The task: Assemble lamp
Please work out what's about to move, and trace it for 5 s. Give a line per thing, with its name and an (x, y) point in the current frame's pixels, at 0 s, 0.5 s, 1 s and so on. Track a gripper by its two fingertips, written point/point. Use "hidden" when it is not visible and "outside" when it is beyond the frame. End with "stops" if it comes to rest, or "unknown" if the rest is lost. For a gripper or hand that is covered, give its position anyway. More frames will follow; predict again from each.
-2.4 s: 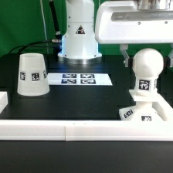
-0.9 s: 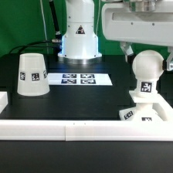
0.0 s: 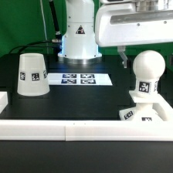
gripper: (132, 67)/(169, 64) (138, 68)/(167, 62) (142, 70)/(158, 61) (144, 72)/(152, 63) (144, 73)/(150, 64) (138, 72)/(152, 65) (133, 71)/(157, 66) (132, 70)/(161, 67) (133, 69)/(164, 68) (136, 69)/(165, 69) (143, 67)/(164, 71)

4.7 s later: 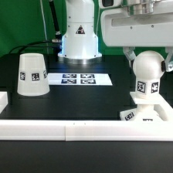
white lamp base: (145, 114) (144, 114) (144, 114) (144, 114) (144, 114) (144, 114) (144, 114) (144, 114) (143, 114) (142, 114) (141, 112)
gripper: (138, 68)/(164, 70) (146, 67)/(163, 71) (143, 67)/(165, 72) (138, 68)/(171, 68) (133, 69)/(171, 66) (133, 70)/(167, 64) (139, 72)/(162, 63) (144, 73)/(154, 64) (144, 72)/(151, 65) (141, 72)/(154, 65) (137, 69)/(159, 64)

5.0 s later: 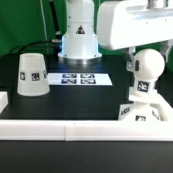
white lamp bulb: (147, 70) (139, 69) (135, 69) stops
white lamp base: (141, 112) (134, 111) (132, 110) stops
gripper: (137, 69)/(159, 64) (131, 68)/(160, 64) (128, 63)/(160, 59) (114, 42)/(146, 39) (114, 43)/(146, 40) (104, 43)/(134, 41) (86, 49)/(115, 47) (83, 49)/(111, 47) (51, 46)/(78, 44) (37, 46)/(64, 44) (35, 49)/(61, 47)

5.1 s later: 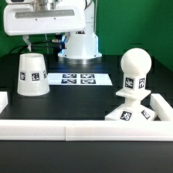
white lamp shade: (33, 75) (33, 75) (33, 75) (37, 75) (36, 74) (42, 70) (56, 58) (63, 54) (73, 49) (91, 36) (102, 29)
gripper: (34, 51)/(61, 49) (33, 56)/(59, 53) (33, 60)/(59, 57) (41, 59)/(52, 58) (46, 59)/(48, 59) (51, 56)/(53, 56) (67, 41)/(69, 41) (73, 36)/(74, 35) (84, 30)/(86, 30) (103, 16)/(105, 15) (112, 9)/(114, 9)

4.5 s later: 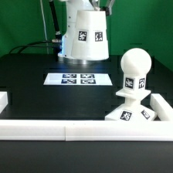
white lamp shade: (91, 36) (102, 29) (113, 22) (122, 17) (128, 29) (133, 41) (135, 49) (135, 56) (135, 63) (134, 71) (133, 75)
gripper: (103, 16)/(105, 15) (112, 9)/(114, 9) (122, 1)/(124, 1) outside outside (149, 18)/(151, 18) (148, 21)/(151, 20) (150, 34)/(152, 33) (149, 39)/(151, 38) (144, 42)/(155, 40) (133, 38)/(165, 33)

